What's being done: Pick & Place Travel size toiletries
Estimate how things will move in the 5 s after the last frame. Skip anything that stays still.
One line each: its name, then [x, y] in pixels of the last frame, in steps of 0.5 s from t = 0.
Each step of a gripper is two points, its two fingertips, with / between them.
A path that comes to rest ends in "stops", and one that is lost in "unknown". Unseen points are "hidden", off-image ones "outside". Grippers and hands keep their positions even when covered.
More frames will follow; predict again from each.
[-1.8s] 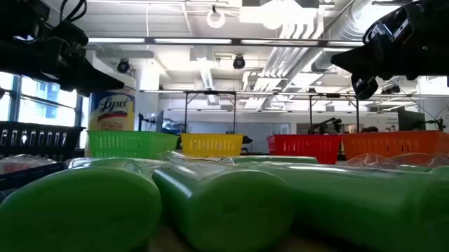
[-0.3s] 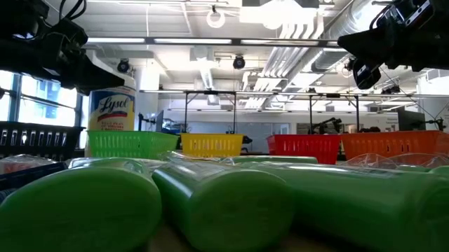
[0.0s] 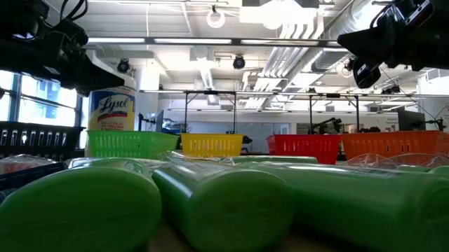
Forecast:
robot's right gripper: [339, 40]/[339, 40] [339, 40]/[339, 40] [340, 44]/[340, 44] [345, 42]/[345, 43] [339, 24]/[339, 24] [313, 12]/[313, 12] outside [266, 25]/[266, 25] [263, 61]/[263, 61] [249, 66]/[248, 84] [253, 80]/[255, 101]

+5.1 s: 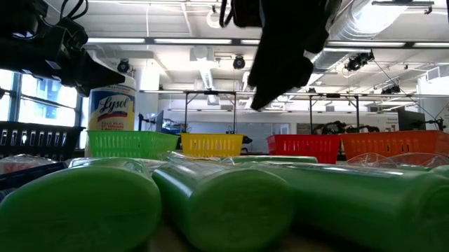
green travel-size bottle: [267, 166] [267, 166] [267, 166] [264, 158] [255, 146] [230, 1] hidden hidden [345, 1] [356, 7] [351, 12]
robot's right gripper: [257, 87]/[259, 108] [276, 126]/[275, 136] [283, 165]/[280, 168] [290, 179]/[284, 177] [275, 148]/[273, 150] outside/[225, 3] outside outside outside [358, 13]/[346, 25] [357, 14]/[345, 26]

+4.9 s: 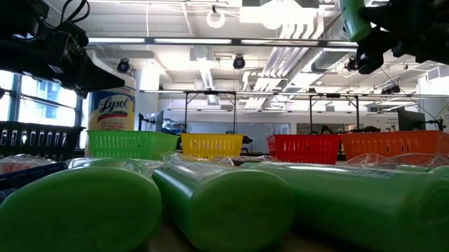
green travel-size bottle: [353, 11] [344, 14] [292, 26] [263, 58] [233, 90] [210, 118] [210, 126] [209, 130] [209, 134] [210, 143] [210, 148]
robot's right gripper: [357, 13]/[346, 25] [344, 15]/[336, 28] [290, 28]/[290, 38] [245, 54]/[251, 61] [219, 97]/[228, 102] [208, 123]/[218, 127] [208, 127]/[218, 132] [209, 127]/[219, 132] [207, 135]/[217, 140] [207, 134]/[218, 139] [195, 115]/[205, 123]

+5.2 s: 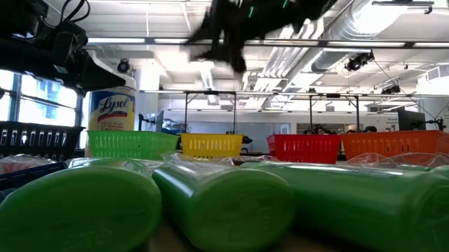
robot's left gripper: [124, 82]/[124, 82] [125, 79]/[125, 79] [125, 79]/[125, 79] [125, 76]/[125, 76] [126, 73]/[126, 73] [126, 66]/[126, 66] [137, 29]/[137, 29] [166, 54]/[166, 54] [174, 88]/[172, 84] [159, 124]/[157, 117] [148, 165]/[145, 164]
robot's right gripper: [185, 33]/[190, 45] outside [320, 3]/[320, 4] [335, 21]/[334, 21] [334, 36]/[334, 37] [336, 39]/[335, 39] [334, 42]/[334, 43] [332, 46]/[332, 46] [332, 55]/[331, 55] [331, 55]/[331, 56] [331, 59]/[330, 59]

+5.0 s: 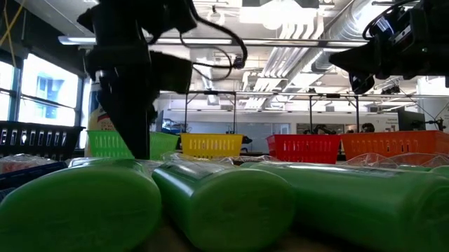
plastic-wrapped toothbrush: [139, 165] [139, 165] [141, 165] [151, 124] [158, 102] [167, 57] [135, 0] [105, 0] [107, 16] [107, 29] [102, 21]
plastic-wrapped black comb: [192, 162] [192, 162] [194, 161] [193, 143] [192, 141] hidden hidden hidden hidden hidden hidden
plastic-wrapped black comb: [244, 162] [244, 162] [244, 162] [246, 156] [254, 164] stops
robot's left gripper: [148, 165]/[145, 164] [148, 175]/[146, 176] [147, 174]/[146, 174] [146, 123]/[146, 123] [147, 111]/[146, 111] [160, 60]/[159, 60] outside outside [114, 21]/[113, 20] [110, 32]/[108, 32] [109, 20]/[107, 19]

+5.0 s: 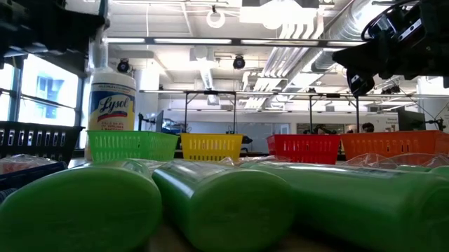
plastic-wrapped toothbrush: [102, 21] [127, 13] [140, 29] [144, 62] [149, 94] [153, 109] [155, 115] [155, 118] [155, 124] [154, 134] [154, 134]
robot's left gripper: [109, 20]/[107, 19] [131, 9]/[131, 9] [155, 55]/[154, 55] [156, 84]/[155, 84] [150, 105]/[149, 105] [151, 119]/[150, 120] [156, 121]/[153, 122] [157, 121]/[154, 123] [159, 118]/[154, 122] [179, 54]/[173, 52] [147, 28]/[147, 28]
robot's right gripper: [334, 56]/[334, 56] [335, 49]/[335, 50] [335, 49]/[335, 50] [338, 46]/[338, 47] [336, 49]/[335, 49] stops

